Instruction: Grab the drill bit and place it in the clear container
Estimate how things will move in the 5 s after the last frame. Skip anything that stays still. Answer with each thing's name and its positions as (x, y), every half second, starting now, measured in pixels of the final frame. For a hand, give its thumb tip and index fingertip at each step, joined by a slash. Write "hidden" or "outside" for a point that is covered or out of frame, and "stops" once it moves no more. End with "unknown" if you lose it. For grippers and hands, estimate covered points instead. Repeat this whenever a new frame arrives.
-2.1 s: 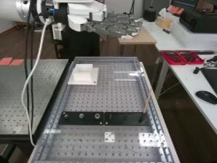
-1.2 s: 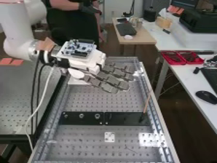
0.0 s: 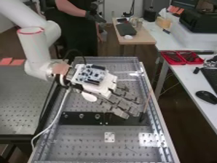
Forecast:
white and gray robot hand: (116, 96)/(127, 93) (120, 100)/(129, 97) (122, 105)/(131, 102) (125, 109)/(132, 107) (127, 111)/(133, 110) (127, 113)/(133, 111) (127, 113)/(132, 112) (127, 113)/(131, 113) (128, 112)/(131, 112) (129, 107)/(133, 107) (130, 103)/(134, 102)

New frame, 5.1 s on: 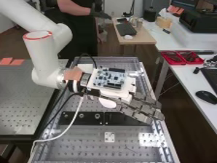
white and gray robot hand: (130, 102)/(134, 101) (130, 74)/(134, 72) (128, 51)/(132, 49) (125, 49)/(129, 48) (125, 54)/(129, 53) (124, 62)/(128, 62) (124, 67)/(128, 67) (122, 66)/(134, 64) (123, 62)/(140, 59) (119, 52)/(141, 48) (115, 39)/(140, 37)

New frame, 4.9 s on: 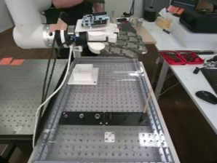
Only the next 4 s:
white and gray robot hand: (116, 40)/(141, 38) (113, 37)/(138, 34) stops

